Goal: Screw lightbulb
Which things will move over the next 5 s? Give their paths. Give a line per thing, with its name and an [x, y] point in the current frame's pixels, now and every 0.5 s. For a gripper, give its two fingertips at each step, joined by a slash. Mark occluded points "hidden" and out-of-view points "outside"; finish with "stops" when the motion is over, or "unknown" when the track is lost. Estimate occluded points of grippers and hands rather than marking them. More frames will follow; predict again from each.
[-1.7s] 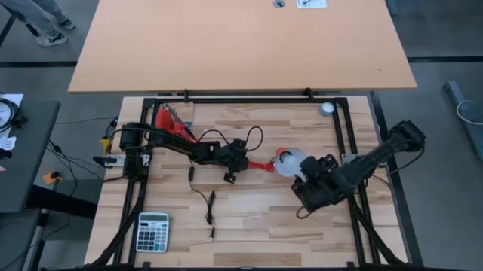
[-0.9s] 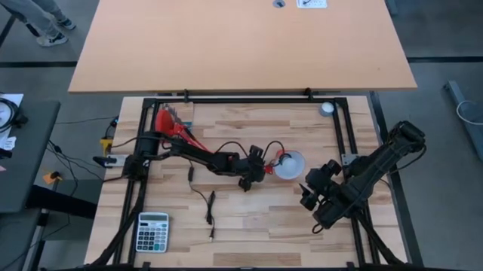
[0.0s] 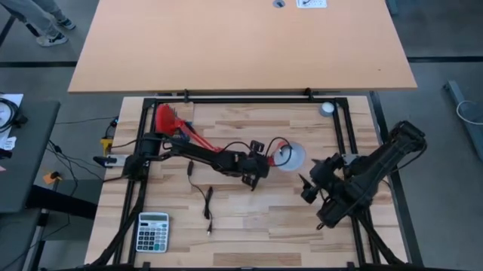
red desk lamp: [232, 143] [234, 132] [252, 122] [281, 113] [285, 96] [283, 96] [282, 96] [278, 97] [274, 99] [269, 102] [267, 107]
left gripper: [263, 159]/[261, 165] [259, 143]/[259, 149] [261, 131]/[262, 136] [266, 122]/[268, 127] [271, 117]/[274, 121] [270, 117]/[273, 122] [269, 117]/[272, 122] [268, 120]/[271, 124] [266, 122]/[269, 126] [263, 126]/[266, 130] [239, 142]/[244, 148]
right gripper: [298, 174]/[312, 159] [301, 177]/[313, 159] [298, 172]/[311, 154] [293, 160]/[307, 146] [290, 154]/[305, 140] [281, 145]/[298, 132] [261, 143]/[272, 126] [261, 141]/[272, 127] [260, 139]/[273, 127] [260, 139]/[272, 129] [258, 138]/[266, 128]

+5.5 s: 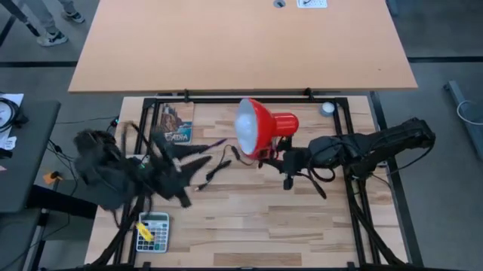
red desk lamp: [264, 132] [265, 141] [270, 138] [275, 134] [275, 135] [275, 135] [275, 135] [275, 134] [274, 128] [276, 119] [275, 110]
left gripper: [210, 147]/[212, 157] [214, 128]/[215, 139] [240, 125]/[240, 135] [250, 135]/[250, 145] [258, 143]/[257, 159] [266, 146]/[263, 164] [271, 147]/[268, 166] [273, 147]/[272, 164] [274, 145]/[274, 160] [272, 139]/[273, 151] [269, 131]/[271, 140]
right gripper: [260, 160]/[266, 148] [267, 167]/[270, 151] [272, 166]/[275, 150] [278, 163]/[281, 148] [278, 166]/[281, 149] [279, 166]/[282, 149] [280, 165]/[282, 148] [281, 164]/[283, 146] [283, 156]/[285, 136] [289, 140]/[300, 122] [288, 130]/[302, 117]

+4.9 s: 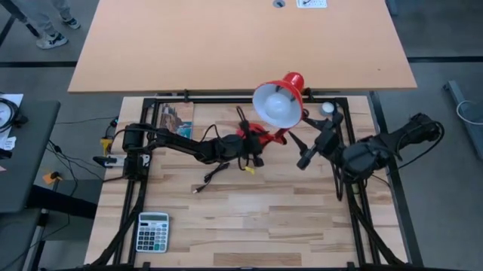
left gripper: [269, 132]/[272, 140] [268, 129]/[270, 139] [266, 132]/[268, 141] [259, 134]/[261, 145] [245, 135]/[246, 145] [228, 137]/[228, 144] [218, 140]/[220, 147] [212, 141]/[214, 149] [211, 145]/[212, 150] [212, 146]/[213, 150] [205, 139]/[207, 142]
right gripper: [288, 130]/[303, 117] [288, 127]/[302, 114] [291, 131]/[303, 115] [292, 129]/[303, 116] [296, 139]/[306, 126] [301, 155]/[309, 143] [301, 169]/[307, 156] [300, 174]/[306, 161] stops

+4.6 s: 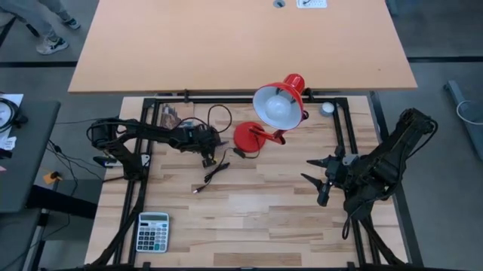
purple pen: [214, 147] hidden hidden hidden hidden [189, 131] [189, 131] [189, 131] [189, 131] hidden hidden
left gripper: [212, 145]/[214, 149] [203, 136]/[205, 140] [193, 128]/[196, 131] [201, 126]/[206, 133] [221, 136]/[225, 146] [235, 144]/[236, 155] [239, 142]/[239, 155] [242, 141]/[242, 154] [254, 133]/[251, 149] [255, 124]/[255, 136] [261, 126]/[258, 138]
right gripper: [300, 174]/[306, 161] [300, 174]/[306, 161] [300, 174]/[306, 161] [299, 167]/[305, 156] [298, 162]/[305, 151] [298, 159]/[305, 147] [295, 157]/[303, 146] [292, 158]/[299, 147] [290, 164]/[295, 152] [286, 173]/[291, 159] [285, 170]/[290, 157]

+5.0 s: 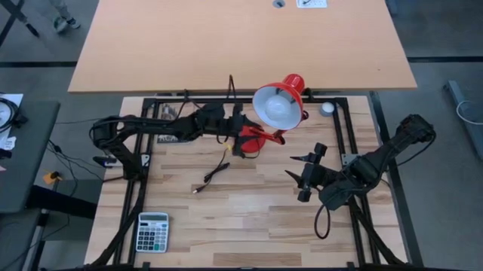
left gripper: [261, 126]/[258, 138] [263, 129]/[262, 140] [266, 133]/[266, 146] [266, 130]/[268, 144] [268, 129]/[269, 143] [271, 129]/[270, 143] [272, 131]/[267, 143] [271, 129]/[266, 142] [272, 133]/[268, 145] stops
right gripper: [285, 170]/[290, 157] [285, 170]/[290, 157] [285, 168]/[290, 155] [284, 168]/[289, 155] [284, 167]/[289, 154] [284, 167]/[289, 154] [284, 166]/[289, 154] [283, 163]/[288, 151] [280, 160]/[285, 148] [278, 142]/[287, 132] [281, 135]/[291, 124]

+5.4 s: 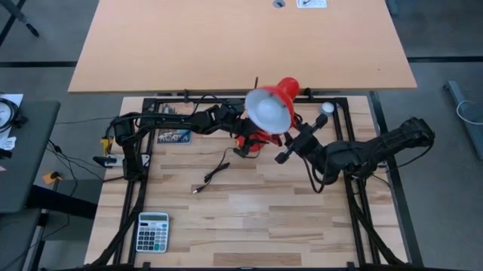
red desk lamp: [267, 114] [265, 122] [263, 117] [263, 116] [263, 117] [266, 131] [259, 122] [247, 118] [242, 125] [240, 134] [242, 147]
left gripper: [272, 134]/[269, 144] [270, 132]/[267, 141] [270, 131]/[267, 140] [272, 126]/[268, 136] [274, 126]/[270, 134] [272, 126]/[269, 132] [260, 127]/[257, 133] [245, 131]/[242, 137] [229, 139]/[227, 145] [220, 145]/[218, 151] [220, 148]/[219, 154]
right gripper: [283, 129]/[294, 117] [281, 138]/[290, 126] [282, 129]/[291, 123] [282, 129]/[291, 123] [282, 129]/[291, 123] [282, 137]/[289, 128] [286, 133]/[297, 123] [288, 138]/[301, 126] [282, 157]/[290, 144] [279, 171]/[284, 157] [281, 177]/[285, 162]

